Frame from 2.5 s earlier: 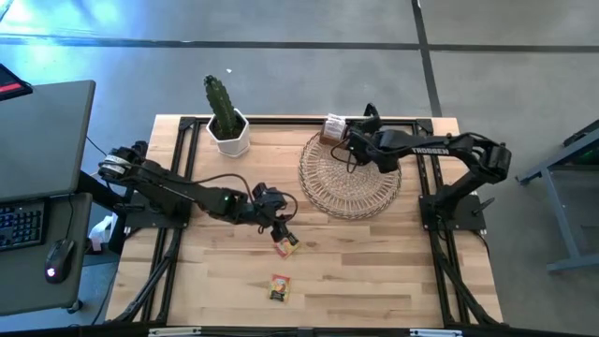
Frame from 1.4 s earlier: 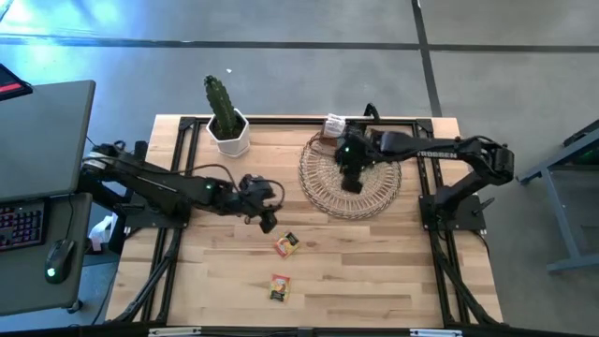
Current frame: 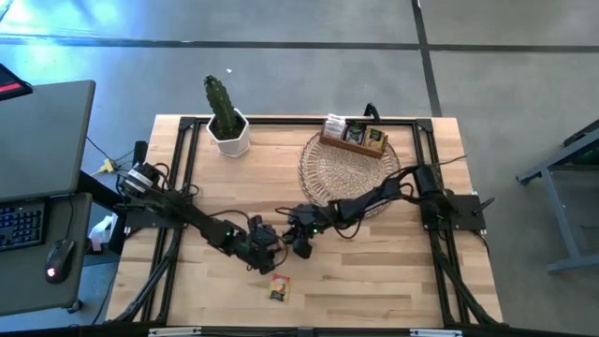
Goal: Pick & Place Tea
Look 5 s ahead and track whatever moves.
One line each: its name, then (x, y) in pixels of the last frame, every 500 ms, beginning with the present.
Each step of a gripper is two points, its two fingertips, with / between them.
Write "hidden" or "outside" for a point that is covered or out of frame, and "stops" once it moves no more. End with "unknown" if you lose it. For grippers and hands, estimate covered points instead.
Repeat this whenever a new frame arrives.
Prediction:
yellow and red tea packet: (286, 244) (289, 238) hidden hidden hidden hidden hidden (373, 138) stops
yellow and red tea packet: (279, 287) (279, 287) (279, 287) (279, 287) (279, 287) (279, 287) (279, 287) (279, 287) (279, 287) (286, 260) (298, 227)
robot's left gripper: (277, 236)/(281, 248) (277, 236)/(281, 247) (277, 234)/(281, 246) (278, 232)/(282, 243) (278, 231)/(282, 241) (278, 231)/(282, 242) (278, 231)/(282, 242) (286, 241)/(289, 253) (279, 274)/(278, 288) (283, 255)/(285, 268) (286, 220)/(292, 229)
robot's right gripper: (285, 245)/(285, 239) (292, 235)/(292, 234) (305, 207)/(305, 207) (366, 147)/(366, 147) (378, 133)/(378, 133) (379, 135)/(379, 134) (377, 137)/(378, 131) (323, 193)/(322, 187) (319, 242)/(318, 237) (315, 244)/(315, 239) (314, 240)/(313, 235)

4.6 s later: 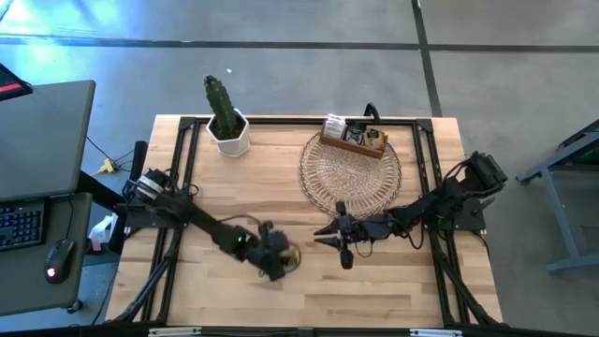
yellow and red tea packet: (287, 254) (300, 221) (298, 221) (295, 221) (293, 221) (289, 226) stops
robot's left gripper: (283, 246)/(286, 257) (288, 219)/(294, 228) (285, 211)/(292, 221) (272, 209)/(280, 218) (278, 220)/(285, 228) (278, 237)/(285, 246) (277, 233)/(283, 242) (277, 233)/(284, 242) (286, 233)/(292, 242) (278, 231)/(284, 241) (277, 231)/(284, 240)
robot's right gripper: (314, 241)/(314, 236) (314, 239)/(313, 234) (309, 239)/(308, 230) (298, 244)/(296, 236) (300, 228)/(298, 221) (314, 213)/(314, 205) (303, 220)/(307, 214) (299, 219)/(304, 215) stops

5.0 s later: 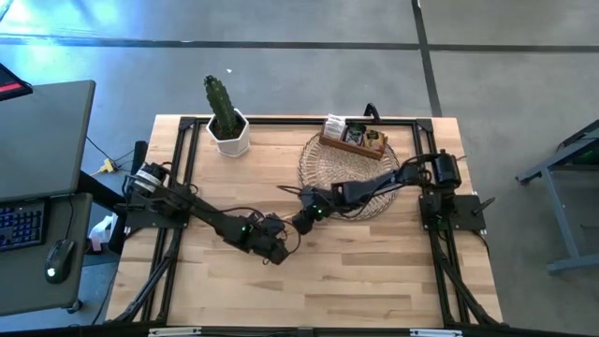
robot's left gripper: (277, 231)/(284, 240) (280, 230)/(287, 239) (289, 229)/(295, 239) (279, 232)/(286, 242) (283, 227)/(290, 236) (285, 225)/(291, 234) (284, 226)/(291, 235) (286, 220)/(293, 229) (287, 214)/(294, 223) (287, 212)/(294, 220) (283, 209)/(290, 218)
robot's right gripper: (295, 220)/(300, 216) (300, 220)/(305, 216) (298, 222)/(303, 218) (297, 222)/(302, 217) (296, 222)/(301, 218) (299, 220)/(303, 216) (305, 215)/(305, 214) (355, 151)/(355, 151) (375, 137)/(375, 137) (377, 139)/(378, 139) (382, 136)/(386, 130)

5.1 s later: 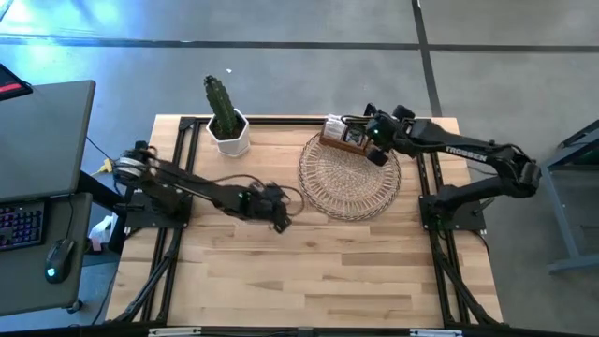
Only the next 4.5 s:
robot's left gripper: (280, 202)/(287, 211) (225, 170)/(235, 177) (231, 179)/(236, 188) (229, 181)/(234, 189) (230, 182)/(235, 191) (233, 190)/(236, 201) stops
robot's right gripper: (380, 136)/(384, 129) (371, 158)/(374, 151) (379, 201)/(376, 193) (376, 199)/(374, 191) (373, 192)/(373, 185) stops

